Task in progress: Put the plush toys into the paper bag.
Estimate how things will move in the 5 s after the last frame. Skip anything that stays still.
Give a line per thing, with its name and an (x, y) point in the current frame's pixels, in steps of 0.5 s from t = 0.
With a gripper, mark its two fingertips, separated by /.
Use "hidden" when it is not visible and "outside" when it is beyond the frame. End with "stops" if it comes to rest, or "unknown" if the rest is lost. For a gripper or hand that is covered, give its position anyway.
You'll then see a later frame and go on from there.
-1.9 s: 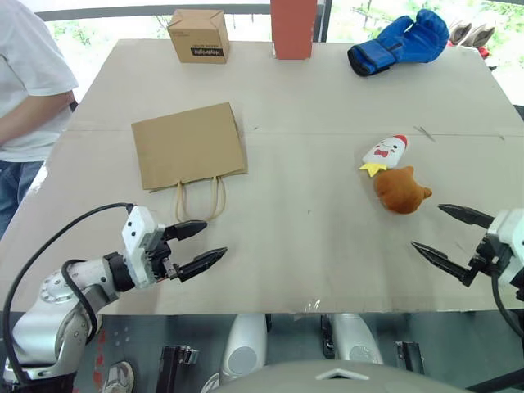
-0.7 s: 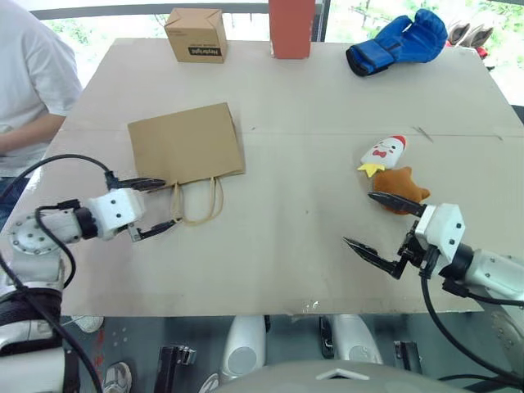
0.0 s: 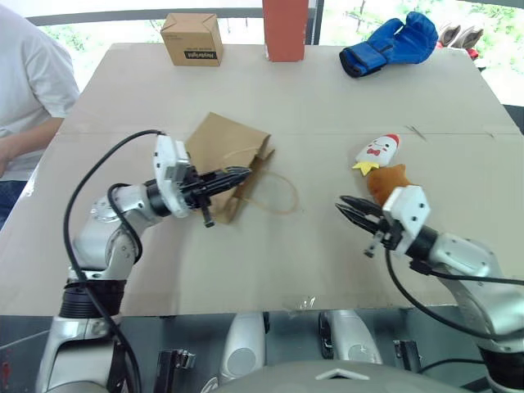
brown paper bag: (227, 166) (232, 173) (236, 181) (240, 177) (247, 176) (248, 176) (248, 175) (242, 178) (242, 178) (249, 173) (255, 169)
brown bear plush toy: (391, 187) (391, 187) (391, 187) (391, 187) (391, 187) (371, 183) (290, 169) (268, 178) (253, 179) (257, 174) (261, 169)
white rocket plush toy: (377, 153) (375, 153) (373, 152) (374, 152) (378, 153) (378, 153) (377, 152) (377, 152) (377, 152) (369, 117) (362, 82)
left gripper: (251, 170)/(251, 172) (245, 154)/(246, 157) (240, 139)/(241, 142) (245, 130)/(245, 133) (262, 140)/(262, 144) (269, 139)/(270, 142) (274, 127)/(275, 130) (265, 132)/(265, 135) (257, 126)/(259, 129) (254, 124)/(255, 127) (250, 122)/(252, 125)
right gripper: (340, 196)/(336, 204) (307, 198)/(304, 204) (274, 199)/(273, 203) (299, 172)/(292, 181) (379, 158)/(359, 177) (375, 181)/(370, 189) (306, 164)/(300, 175) (314, 154)/(304, 177) (332, 142)/(314, 173) (346, 106)/(331, 128) (361, 70)/(347, 83)

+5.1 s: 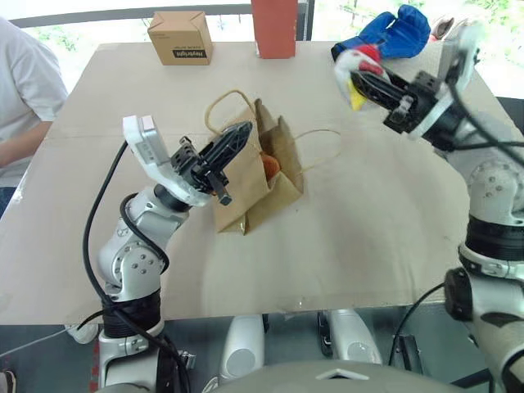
brown paper bag: (256, 168) (251, 170) (236, 232) (237, 219) (249, 205) (260, 189) (269, 163) (293, 129) (301, 159) (295, 165) (273, 171)
brown bear plush toy: (262, 168) hidden hidden hidden hidden hidden hidden (295, 147) (292, 166) (289, 171) (286, 177)
white rocket plush toy: (360, 75) (276, 160) (274, 192) (290, 171) (305, 165) (312, 163) (312, 165) (293, 173) (312, 190) (325, 167) (302, 159)
left gripper: (250, 122)/(251, 124) (247, 131)/(249, 134) (247, 146)/(249, 148) (236, 130)/(237, 133) (252, 116)/(254, 120) (272, 103)/(274, 106) (292, 95)/(294, 98) (296, 124)/(298, 127) (282, 122)/(284, 125) (286, 115)/(287, 119) (290, 114)/(292, 117)
right gripper: (364, 62)/(350, 74) (270, 151)/(264, 166) (252, 161)/(262, 206) (337, 148)/(323, 179) (330, 158)/(315, 179) (321, 153)/(307, 171) (309, 154)/(296, 169) (288, 164)/(280, 174) (311, 179)/(301, 191) (328, 158)/(315, 166) (310, 155)/(298, 167)

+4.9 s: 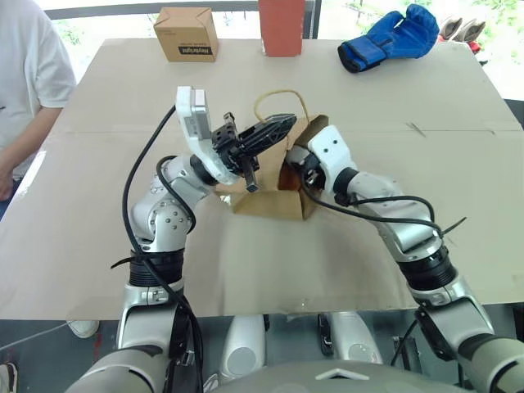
brown paper bag: (274, 171) (270, 170) (262, 170) (261, 166) (300, 128) (318, 144) (320, 143) (323, 141) (325, 142) (319, 153) (312, 164)
brown bear plush toy: (288, 176) (278, 180) (267, 181) (260, 178) (300, 152) hidden hidden hidden hidden hidden hidden
white rocket plush toy: (303, 158) (300, 163) (293, 167) (285, 160) (316, 122) (331, 129) (332, 128) (333, 127) (336, 127) hidden hidden
left gripper: (295, 115)/(296, 119) (273, 109)/(275, 113) (258, 102)/(260, 106) (256, 98)/(258, 102) (261, 54)/(263, 58) (255, 91)/(268, 104) (268, 105)/(284, 124) (280, 119)/(300, 144) (289, 131)/(309, 152) (275, 137)/(292, 162) (261, 143)/(276, 171)
right gripper: (298, 152)/(290, 162) (356, 167)/(331, 185) (354, 204)/(331, 208) (334, 174)/(331, 178) (354, 93)/(350, 97) (377, 124)/(355, 130) (346, 142)/(332, 148) (316, 160)/(309, 165) (308, 175)/(303, 183) (359, 177)/(342, 199) (410, 179)/(381, 215)

